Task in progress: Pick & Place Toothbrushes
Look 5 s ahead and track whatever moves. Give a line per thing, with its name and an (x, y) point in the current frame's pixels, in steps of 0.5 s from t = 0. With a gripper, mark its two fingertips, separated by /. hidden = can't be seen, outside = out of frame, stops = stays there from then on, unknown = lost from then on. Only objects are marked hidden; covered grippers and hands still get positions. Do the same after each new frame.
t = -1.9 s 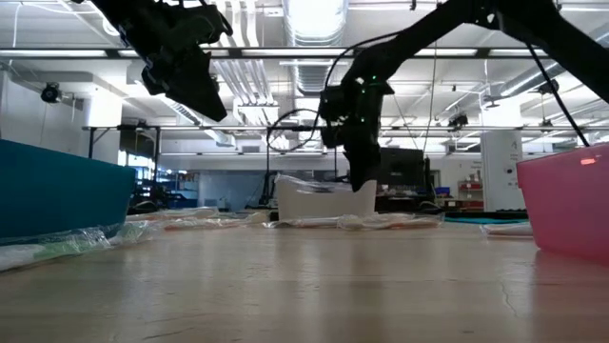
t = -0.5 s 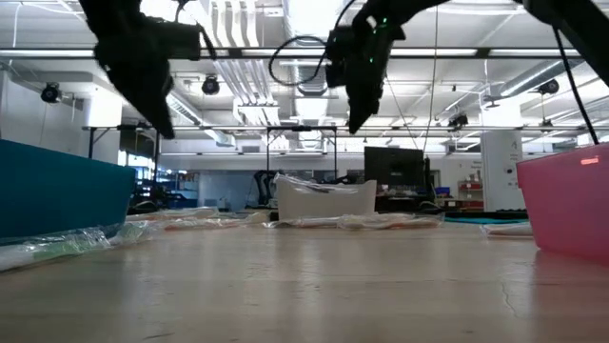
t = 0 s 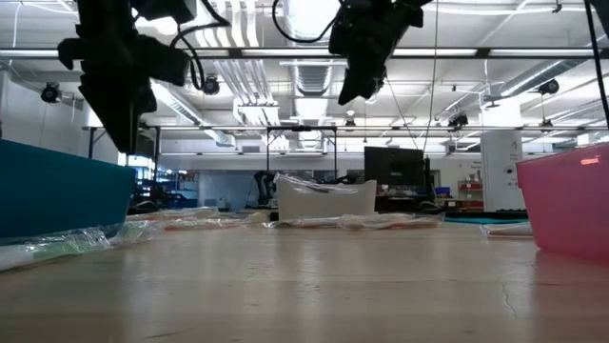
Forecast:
wrapped black and white toothbrush: (107, 231) (107, 231) (107, 231) (107, 231) (107, 231) (128, 230) (183, 227) stops
robot's left gripper: (129, 152)/(125, 150) (145, 163)/(144, 161) (142, 166)/(147, 167) (125, 186)/(130, 188) (115, 209)/(116, 209) (153, 238)/(154, 238) (260, 181)/(260, 181) (241, 117)/(241, 117) (211, 109)/(211, 109) (126, 66)/(126, 66) outside
robot's right gripper: (341, 99)/(341, 101) (324, 118)/(324, 119) (324, 133)/(324, 133) (352, 120)/(352, 120) (365, 120)/(365, 120) (366, 120)/(366, 120) (366, 121)/(366, 121) (366, 122)/(366, 122) (365, 120)/(365, 120) stops

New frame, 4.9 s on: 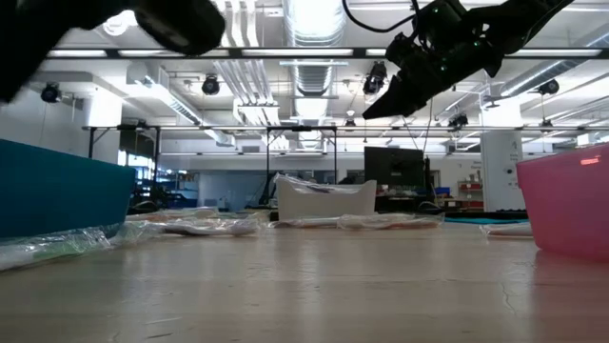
wrapped green and white toothbrush: (50, 249) (69, 248) (88, 248) (112, 247) (138, 247) (143, 247) stops
robot's left gripper: outside outside outside (63, 183)/(62, 183) (110, 86)/(110, 86) outside outside outside outside outside outside

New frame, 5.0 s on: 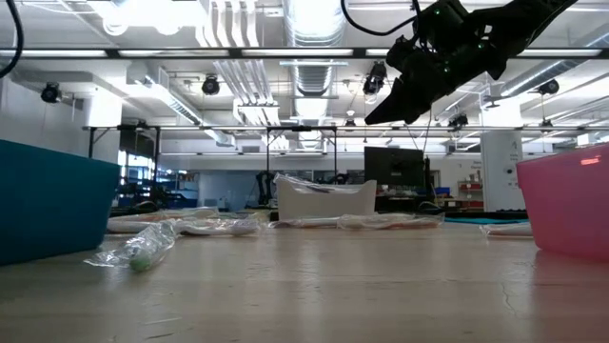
robot's left gripper: outside outside (99, 117)/(99, 117) (230, 118)/(229, 118) (279, 116)/(279, 116) (314, 87)/(314, 87) (324, 86)/(324, 86) (317, 67)/(317, 67) (307, 84)/(308, 83) (277, 124)/(269, 120) (240, 127)/(217, 126)
robot's right gripper: (365, 122)/(365, 122) (365, 122)/(365, 122) (368, 126)/(368, 126) (370, 129)/(370, 129) (368, 125)/(368, 125) (368, 125)/(368, 125) (380, 139)/(380, 139) (398, 153)/(398, 153) (388, 133)/(388, 133) (385, 120)/(385, 120) (385, 121)/(385, 121)

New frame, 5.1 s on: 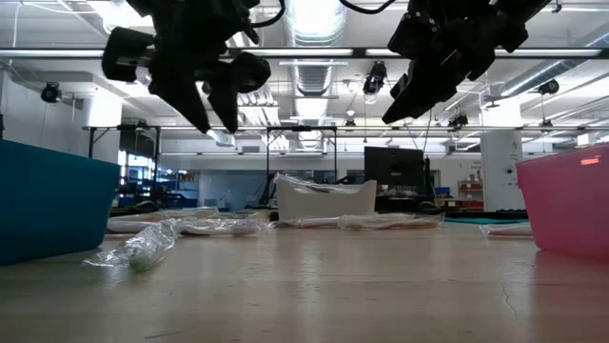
wrapped green and white toothbrush: (143, 247) (143, 247) (143, 247) (143, 247) (142, 247) (160, 238) (288, 171) (367, 147) (392, 125) (392, 123) (394, 111)
robot's left gripper: (231, 130)/(205, 130) (201, 173)/(170, 174) (192, 202)/(159, 203) (180, 226)/(146, 225) (181, 236)/(152, 234) (169, 234)/(161, 233) (229, 190)/(223, 190) (309, 129)/(306, 131) (326, 115)/(323, 118) (326, 111)/(324, 114) (331, 97)/(328, 100)
robot's right gripper: (385, 121)/(385, 121) (382, 122)/(382, 122) (383, 122)/(383, 122) (382, 123)/(382, 123) (384, 125)/(383, 125) (384, 125)/(384, 125) (388, 125)/(388, 125) (402, 103)/(401, 104) (398, 100)/(395, 121) (395, 116)/(394, 137) (399, 128)/(399, 139)

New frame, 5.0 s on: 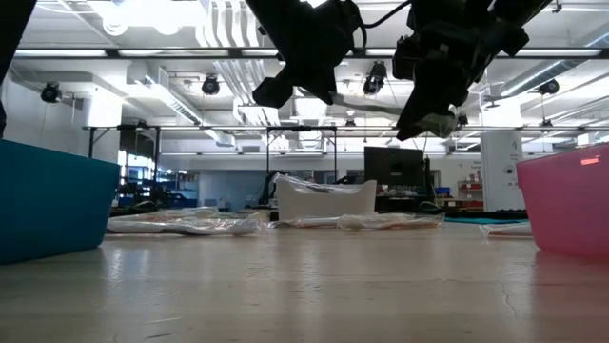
wrapped green and white toothbrush: (394, 111) (394, 115) (391, 116) (400, 94) (468, 81) (538, 22) (568, 56) (592, 84) hidden hidden hidden
robot's left gripper: (331, 97)/(328, 100) (332, 98)/(329, 102) (321, 106)/(309, 120) (280, 115)/(269, 126) (261, 124)/(252, 132) (284, 136)/(281, 141) (294, 133)/(293, 138) stops
robot's right gripper: (399, 128)/(399, 139) (401, 135)/(401, 137) (404, 136)/(404, 138) (418, 115)/(417, 117) (499, 97)/(498, 100) outside outside outside outside outside outside

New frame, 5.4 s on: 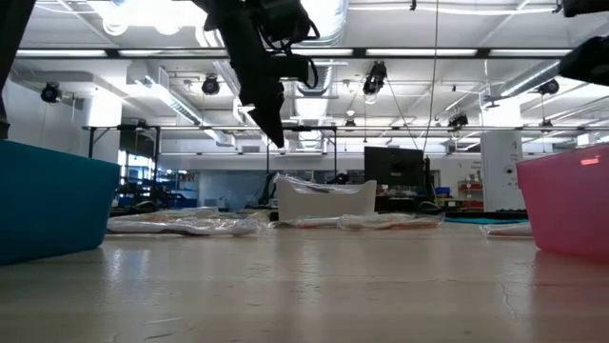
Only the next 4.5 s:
wrapped black and white toothbrush: (183, 227) (183, 227) (183, 227) (183, 227) (183, 227) (183, 227) (217, 205) (261, 178) (329, 108) (358, 50)
robot's left gripper: (279, 142)/(279, 145) (260, 151)/(258, 153) (200, 161)/(193, 159) (172, 178)/(166, 178) (157, 210)/(149, 211) (154, 234)/(145, 237) (160, 236)/(157, 238) (240, 194)/(240, 195) (328, 114)/(328, 114) (357, 59)/(358, 58)
robot's right gripper: outside (551, 134)/(541, 137) (522, 138)/(514, 140) (506, 133)/(495, 136) (500, 131)/(486, 133) (492, 132)/(481, 132) (477, 130)/(473, 129) (442, 116)/(442, 116) (413, 108)/(413, 108) (389, 48)/(390, 51)

